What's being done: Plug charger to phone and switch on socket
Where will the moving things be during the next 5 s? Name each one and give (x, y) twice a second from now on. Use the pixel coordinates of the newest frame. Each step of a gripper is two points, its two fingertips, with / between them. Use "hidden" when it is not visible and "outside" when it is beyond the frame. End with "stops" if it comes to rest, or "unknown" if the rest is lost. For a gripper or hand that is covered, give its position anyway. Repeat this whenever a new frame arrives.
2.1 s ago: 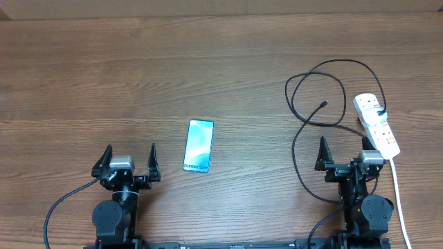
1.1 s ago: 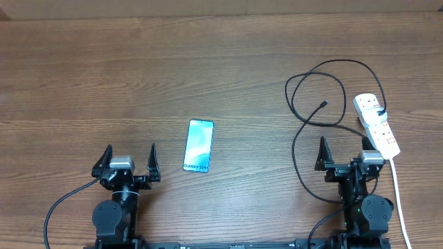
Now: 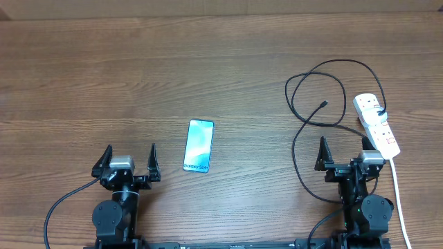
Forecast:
robot's left gripper: (112, 147)/(150, 146) (112, 147)/(150, 146) (112, 147)/(150, 146) (112, 147)/(150, 146) (112, 147)/(150, 146) (116, 147)/(153, 147) (116, 154)/(154, 154) (118, 154)/(155, 155) (117, 140)/(155, 141) (135, 116)/(173, 121) (150, 117)/(185, 123)

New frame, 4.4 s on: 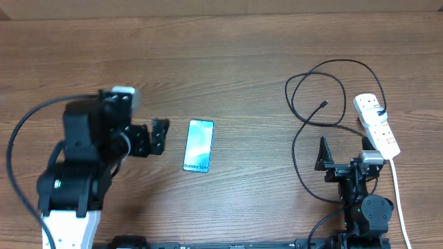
blue-screen smartphone: (199, 146) (199, 146) (199, 146) (199, 146) (199, 146) (199, 146) (199, 146) (200, 146) (200, 145) (200, 144) (204, 133)
robot's left gripper: (127, 119)/(166, 122) (148, 117)/(184, 123) (166, 120)/(199, 128) (181, 122)/(215, 130) (179, 137)/(211, 143) (180, 147)/(211, 151) (182, 148)/(212, 151) (187, 148)/(209, 150) (189, 148)/(209, 149) (190, 148)/(210, 148) (194, 137)/(214, 137)

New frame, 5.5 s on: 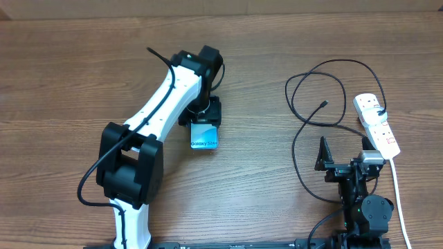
blue-screen smartphone: (203, 122) (200, 114) (194, 109) (195, 108) (199, 109) (203, 110) (206, 109) (206, 107) (207, 104) stops
robot's left gripper: (192, 125)/(213, 125) (191, 117)/(212, 114) (185, 115)/(204, 107) (186, 115)/(205, 106) (188, 124)/(206, 114) (196, 121)/(212, 110) (199, 118)/(214, 106) (199, 115)/(214, 104) (200, 113)/(215, 100) stops
robot's right gripper: (325, 138)/(363, 139) (325, 138)/(363, 138) (325, 138)/(363, 138) (325, 138)/(363, 138) (325, 138)/(363, 138) (294, 156)/(303, 152) (287, 165)/(292, 161) (266, 157)/(280, 157) (222, 141)/(245, 138) (195, 112)/(220, 111) (199, 111)/(217, 111)

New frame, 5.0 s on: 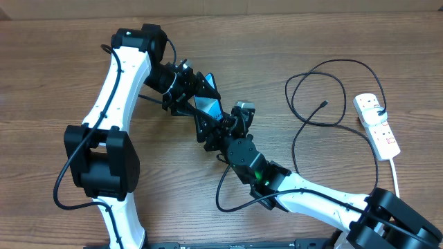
blue-screen smartphone: (208, 103) (213, 105) (211, 104) (209, 103) (208, 108) (201, 121) (199, 129) (200, 133) (202, 126) (200, 106) (191, 112)
robot's left gripper: (201, 112)/(216, 99) (205, 114)/(220, 101) (204, 114)/(220, 101) (203, 114)/(221, 100) (191, 105)/(212, 83) (139, 74)/(154, 58) (93, 109)/(137, 116) (47, 155)/(103, 145) (154, 143)/(165, 117) (166, 134)/(167, 105) (173, 127)/(175, 101)
robot's right gripper: (199, 111)/(217, 111) (207, 107)/(217, 108) (209, 110)/(214, 110) (211, 110)/(212, 110) (208, 111)/(208, 111) (208, 124)/(208, 124) (206, 130)/(206, 130) (207, 136)/(208, 136) (210, 123)/(210, 123) (204, 109)/(204, 109) (188, 121)/(188, 121)

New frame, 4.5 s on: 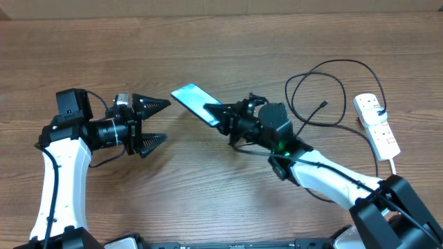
blue-screen smartphone: (200, 106) (191, 112) (182, 118) (178, 120) (178, 120) (180, 119) (181, 118) (181, 118) (180, 116) (180, 110) (181, 114)
robot's left gripper: (166, 134)/(167, 105) (173, 127)/(175, 101) (177, 121)/(178, 111) (175, 116)/(176, 110) (175, 114)/(176, 111) (176, 116)/(176, 109) (177, 115)/(177, 111) (177, 115)/(177, 111) (177, 113)/(177, 112) (178, 102)/(178, 101) (160, 117)/(160, 117)
robot's right gripper: (204, 109)/(204, 109) (188, 121)/(188, 121) (187, 122)/(187, 122) (184, 123)/(184, 123) (184, 124)/(184, 124) (187, 123)/(187, 123) (187, 123)/(187, 123) (186, 122)/(186, 123) (186, 121)/(186, 121) (188, 114)/(187, 121) (187, 127)/(199, 150)

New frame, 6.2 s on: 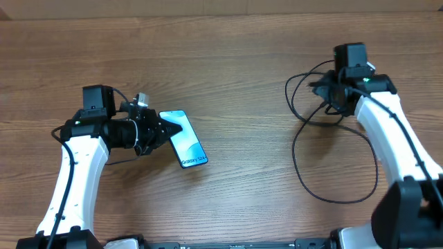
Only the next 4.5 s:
blue-screen smartphone: (183, 139) (184, 138) (185, 137) (186, 127) (190, 103) (192, 97) (186, 94) (177, 92) stops
black charging cable: (333, 123) (333, 123) (333, 123) (332, 124) (331, 126) (323, 129) stops
robot's left gripper: (179, 130)/(179, 130) (179, 128)/(179, 128) (179, 128)/(179, 128) (180, 115)/(180, 115) (186, 88)/(186, 88) (189, 88)/(189, 88) (190, 87)/(190, 87) (174, 83)/(174, 83) stops
robot's right gripper: (323, 89)/(339, 102) (315, 98)/(328, 107) (316, 107)/(323, 112) (315, 110)/(315, 110) (299, 122)/(299, 122) (255, 144)/(255, 144) (244, 142)/(259, 137) (244, 139)/(264, 134) (237, 144)/(252, 139) (238, 142)/(253, 138)

